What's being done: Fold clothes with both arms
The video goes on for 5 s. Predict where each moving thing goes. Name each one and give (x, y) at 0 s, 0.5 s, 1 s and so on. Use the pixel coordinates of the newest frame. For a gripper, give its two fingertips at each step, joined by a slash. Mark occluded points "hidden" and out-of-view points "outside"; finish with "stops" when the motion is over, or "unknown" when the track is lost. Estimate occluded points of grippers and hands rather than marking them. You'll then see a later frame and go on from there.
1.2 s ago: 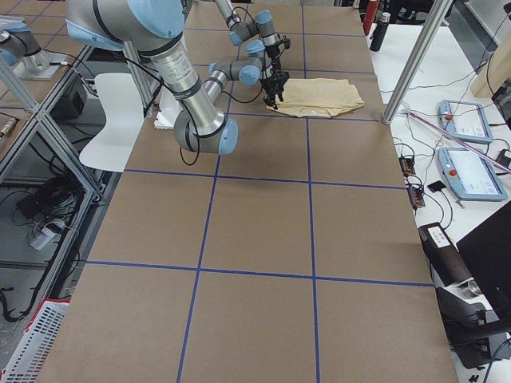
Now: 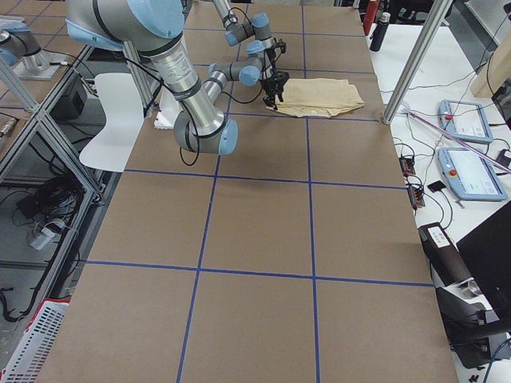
pale yellow shirt: (315, 97) (315, 97) (315, 97) (315, 97) (315, 97) (315, 97) (315, 97) (311, 97) (305, 97) (297, 99) (289, 102)
robot's left gripper: (275, 80)/(275, 83) (276, 82)/(276, 82) (276, 81)/(276, 82) (276, 81)/(276, 81) (276, 81)/(276, 81) (276, 81)/(276, 81) (276, 81)/(276, 81) (276, 80)/(276, 80) (269, 74)/(269, 74) (251, 68)/(251, 69) (248, 69)/(248, 70)
robot's right gripper: (282, 102)/(276, 110) (280, 105)/(276, 111) (277, 105)/(275, 109) (277, 102)/(272, 110) (278, 102)/(273, 109) (276, 103)/(271, 110) (274, 105)/(273, 107) (274, 104)/(273, 104) (264, 105)/(264, 105) (233, 93)/(233, 93) (247, 94)/(247, 95)

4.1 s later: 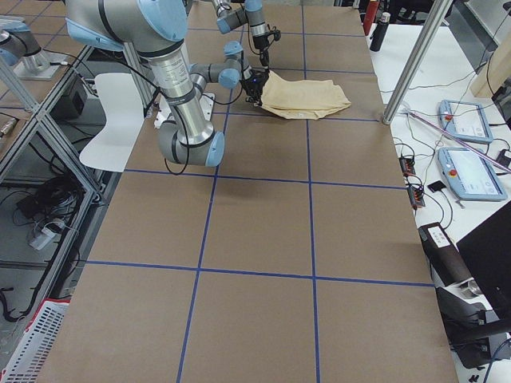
pale yellow shirt: (303, 97) (295, 100) (287, 103) (283, 105) (288, 104) (295, 102) stops
robot's left gripper: (265, 73)/(265, 73) (249, 67)/(249, 67) (248, 71)/(248, 71) (264, 75)/(264, 75) (293, 74)/(292, 74) (316, 73)/(315, 73) (319, 64)/(315, 71) (320, 30)/(312, 39) outside/(306, 5) outside outside
robot's right gripper: (253, 103)/(253, 104) (234, 92)/(234, 92) (252, 95)/(252, 96) (274, 97)/(274, 97) (293, 102)/(293, 102) (304, 104)/(303, 104) (318, 95)/(313, 104) (318, 104)/(314, 119) (301, 159)/(303, 178) (255, 224)/(256, 250) (238, 238)/(237, 266)

